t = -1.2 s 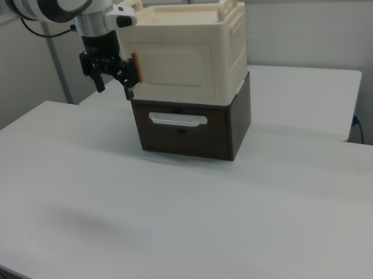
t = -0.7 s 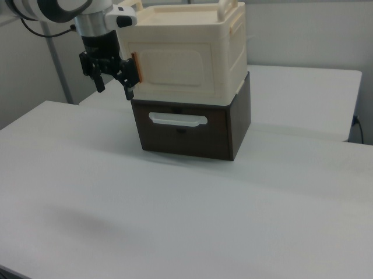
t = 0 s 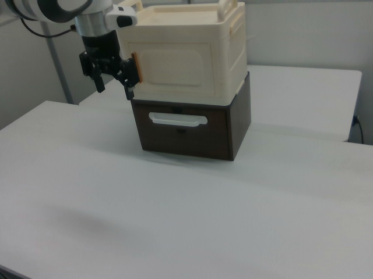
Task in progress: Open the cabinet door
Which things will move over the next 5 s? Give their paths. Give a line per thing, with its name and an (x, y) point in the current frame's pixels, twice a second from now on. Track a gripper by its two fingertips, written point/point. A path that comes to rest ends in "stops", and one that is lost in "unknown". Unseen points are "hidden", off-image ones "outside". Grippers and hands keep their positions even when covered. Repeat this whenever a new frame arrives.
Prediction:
cream cabinet door with orange handle: (172, 69) (172, 69) (172, 69) (172, 69) (172, 69) (172, 69) (172, 70) (172, 74) (171, 78) (177, 82) (194, 86)
gripper: (130, 98)/(104, 92) (143, 96)/(111, 95) (146, 77)/(129, 77) (137, 64)/(127, 63) (134, 60)/(125, 60) (140, 61)/(131, 60) (138, 61)/(134, 61) (134, 65)/(130, 65) (130, 74)/(125, 73) (160, 100)/(137, 94) (193, 118)/(161, 106)

